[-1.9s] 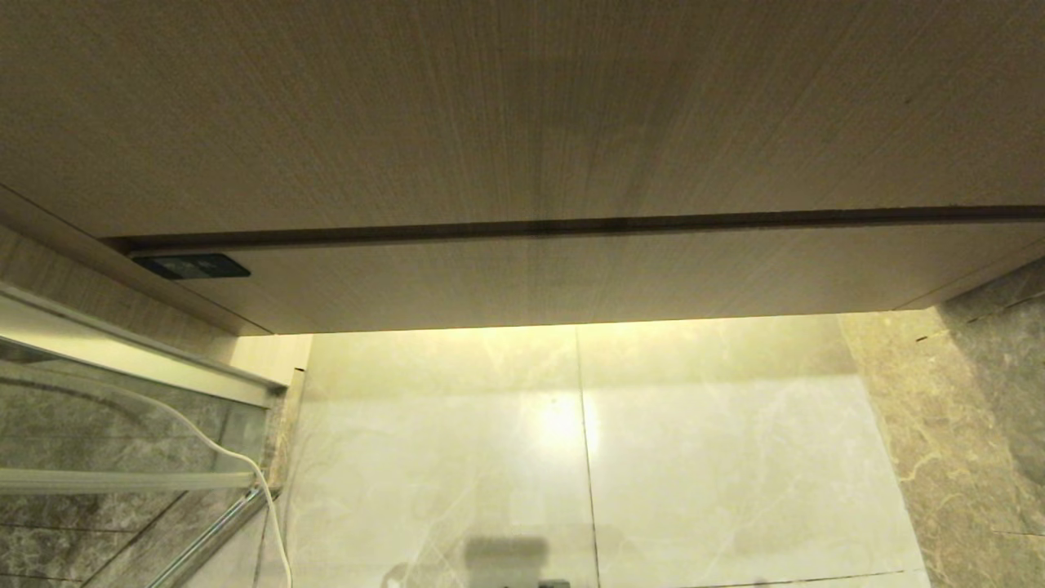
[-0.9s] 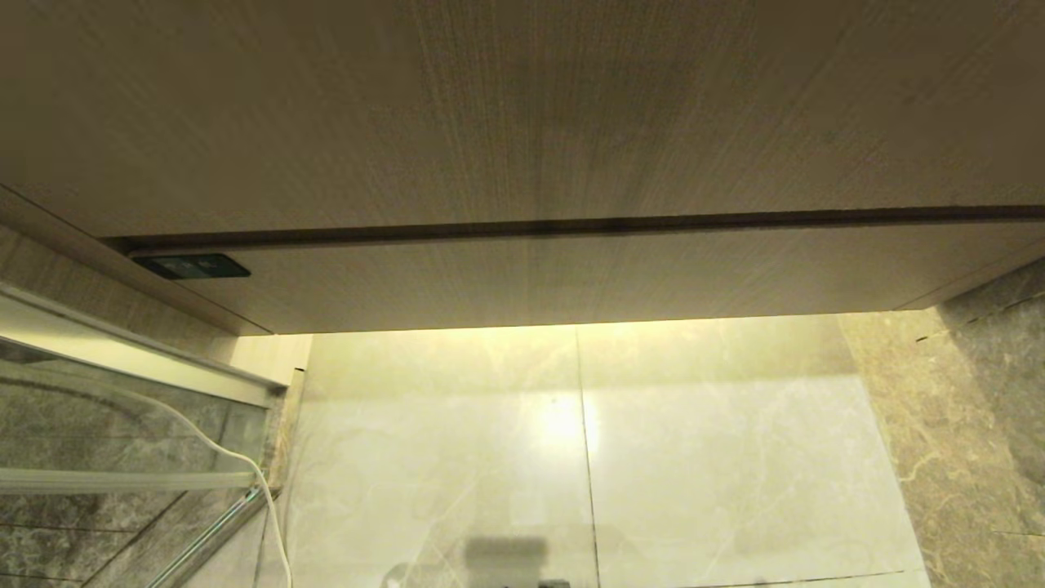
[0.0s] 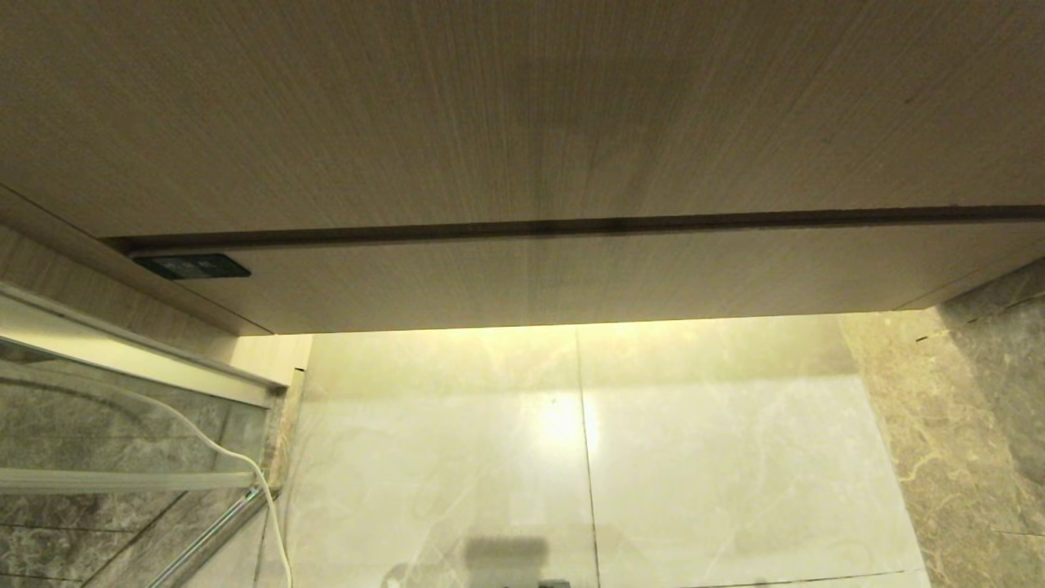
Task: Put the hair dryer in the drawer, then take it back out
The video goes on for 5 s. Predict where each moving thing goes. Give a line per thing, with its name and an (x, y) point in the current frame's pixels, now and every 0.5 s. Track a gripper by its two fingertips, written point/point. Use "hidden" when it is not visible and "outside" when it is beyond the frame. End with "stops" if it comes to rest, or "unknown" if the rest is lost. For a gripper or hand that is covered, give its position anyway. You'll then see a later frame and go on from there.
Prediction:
wooden drawer: (572, 274) (575, 251) stops
robot's right gripper: outside outside outside outside outside outside outside outside (930, 499)/(963, 387) (864, 440)/(928, 335) (710, 378)/(748, 261)

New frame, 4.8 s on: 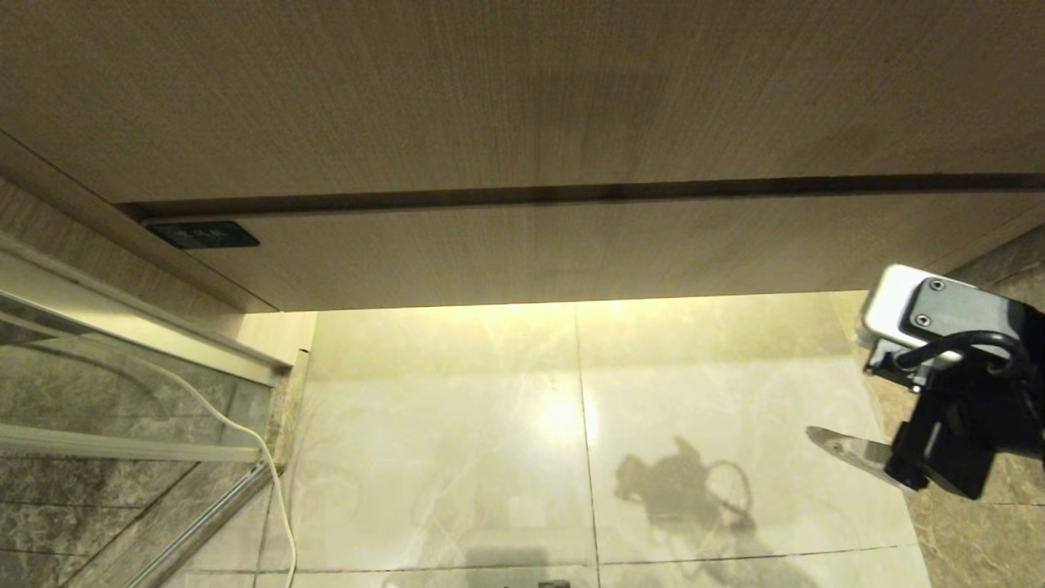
wooden drawer: (575, 250) (575, 250) (575, 250) (575, 250) (575, 250) (575, 254) (576, 265) (577, 276) (580, 296) (582, 310) (583, 314)
robot's right gripper: (806, 432)/(853, 320) (667, 342)/(706, 220) (645, 279)/(694, 174) (639, 290)/(683, 190) (665, 290)/(696, 204) (663, 293)/(691, 211) (676, 330)/(696, 247) (695, 361)/(712, 278) (718, 397)/(731, 308) (746, 420)/(758, 324) (823, 451)/(839, 361)

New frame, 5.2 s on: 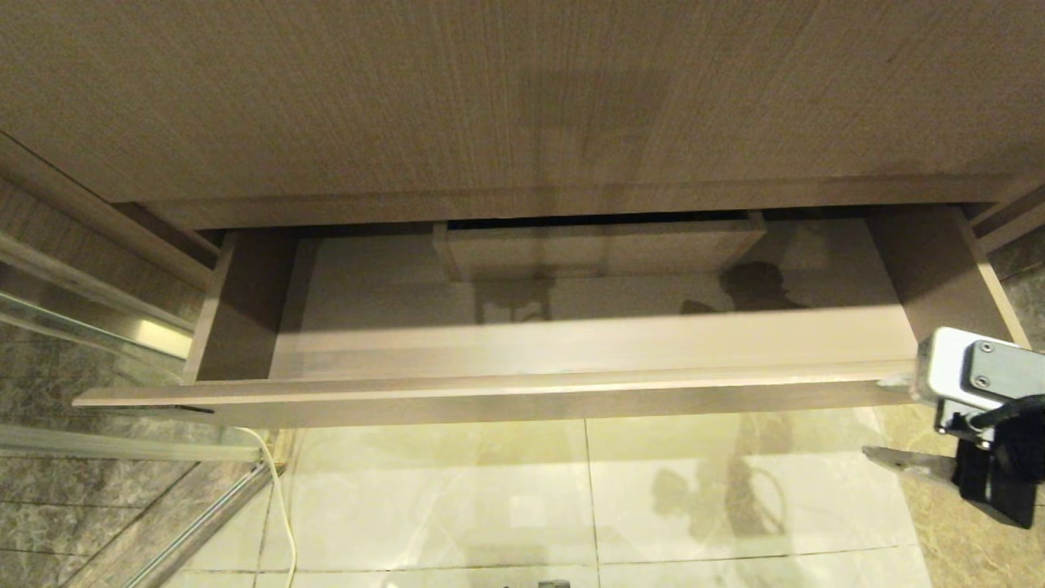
wooden drawer: (583, 314) (584, 323) (585, 339) (586, 358) (587, 379) (588, 396) stops
robot's right gripper: (858, 455)/(869, 391) (1022, 506)/(1023, 503) outside outside outside outside outside stops

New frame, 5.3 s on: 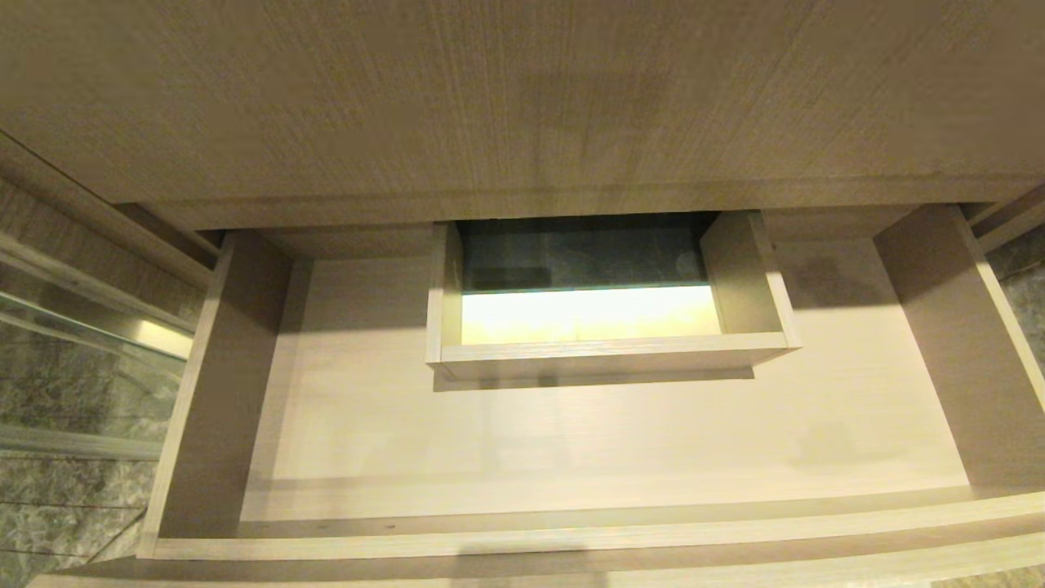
wooden drawer: (588, 402) (588, 402) (588, 402) (588, 402) (590, 402) (610, 407) (630, 411) (679, 420) (711, 427) (710, 431) (702, 436)

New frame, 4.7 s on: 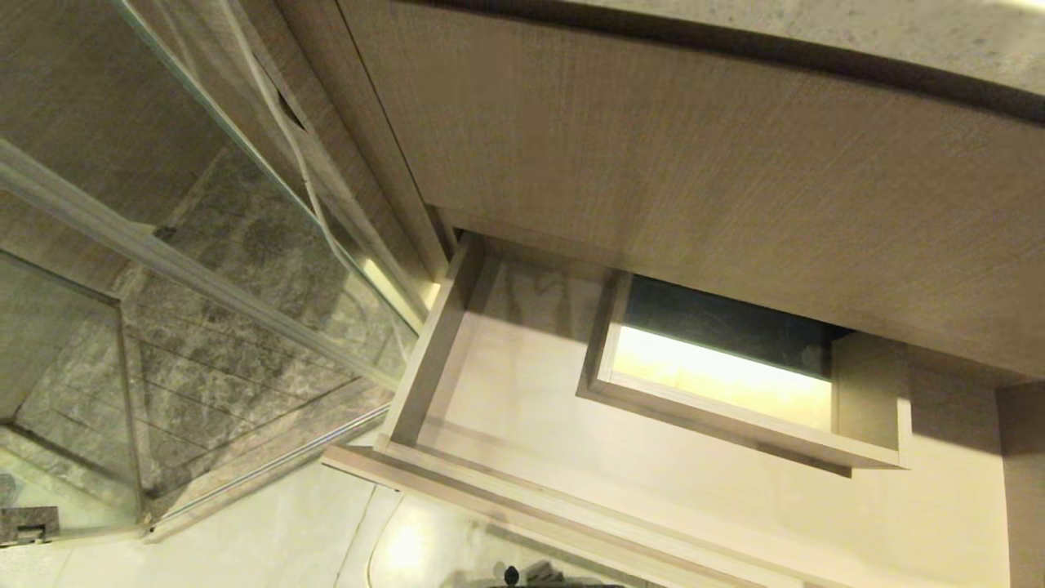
wooden drawer: (709, 433) (698, 438) (690, 446) (682, 450) (675, 452) (669, 451) (645, 447) (616, 441) (647, 445) (710, 465) (744, 478)

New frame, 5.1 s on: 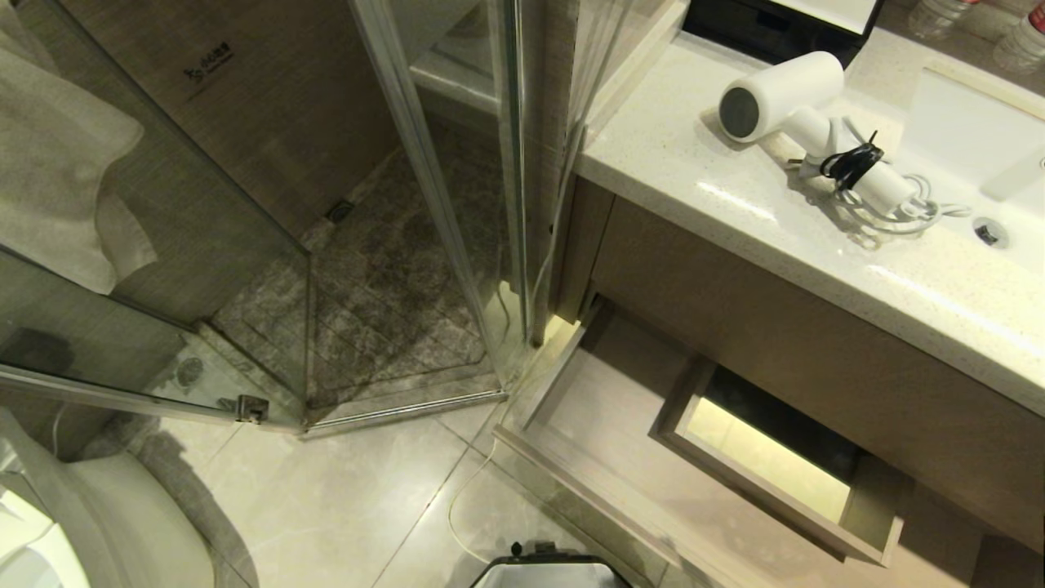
wooden drawer: (748, 480) (751, 486) (762, 512) (779, 548) (792, 572) stops
robot's right gripper: outside outside outside outside outside outside outside outside outside (1040, 461)/outside (1019, 469)/(1039, 346)

